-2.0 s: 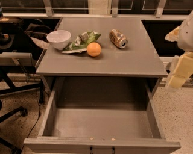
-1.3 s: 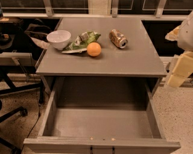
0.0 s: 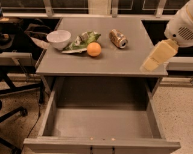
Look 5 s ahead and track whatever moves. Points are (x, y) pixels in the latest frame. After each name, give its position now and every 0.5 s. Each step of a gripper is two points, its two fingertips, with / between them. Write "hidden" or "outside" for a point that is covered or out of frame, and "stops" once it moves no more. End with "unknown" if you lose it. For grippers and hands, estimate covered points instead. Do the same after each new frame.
robot gripper with pale yellow fingers: (143, 71)/(147, 61) (134, 58)/(139, 51) (133, 55)/(138, 48) (132, 52)/(137, 46) (128, 46)/(132, 40) (124, 40)/(128, 36) (121, 37)/(125, 33) (120, 37)/(124, 33) (117, 35)/(122, 32) (116, 37)/(121, 33) (116, 39)/(120, 34)

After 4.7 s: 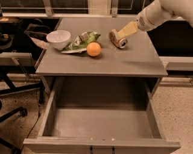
orange-gold soda can: (118, 38) (118, 38) (118, 38) (118, 38) (118, 38) (118, 38) (118, 38) (118, 38) (119, 38) (119, 37) (119, 34)
robot gripper with pale yellow fingers: (116, 37)/(121, 33) (116, 40)/(120, 35) (114, 40)/(118, 34) (111, 38)/(116, 33) (109, 37)/(114, 32) (108, 38)/(114, 32) (107, 42)/(115, 32) (108, 43)/(116, 33) (111, 43)/(118, 34) (114, 42)/(120, 35) (115, 40)/(121, 33)

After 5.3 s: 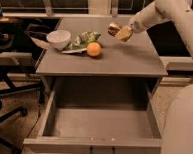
orange-gold soda can: (120, 32) (128, 32) (134, 36) (135, 40) (138, 49) (137, 60) (135, 71) (134, 74) (132, 84) (128, 94) (124, 102)
robot gripper with pale yellow fingers: (116, 38)/(121, 31) (126, 39)/(130, 31) (131, 43)/(136, 35) (132, 48)/(137, 40) (135, 57)/(140, 47) (133, 69)/(139, 58) (131, 79)/(136, 69) (130, 82)/(135, 72) (128, 92)/(134, 82) (124, 102)/(129, 93) (121, 110)/(126, 101)

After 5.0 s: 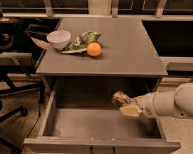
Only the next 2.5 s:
orange-gold soda can: (124, 102) (123, 105) (122, 107) stops
robot gripper with pale yellow fingers: (121, 110)/(126, 101) (120, 113)/(125, 103) (119, 114)/(124, 105) stops

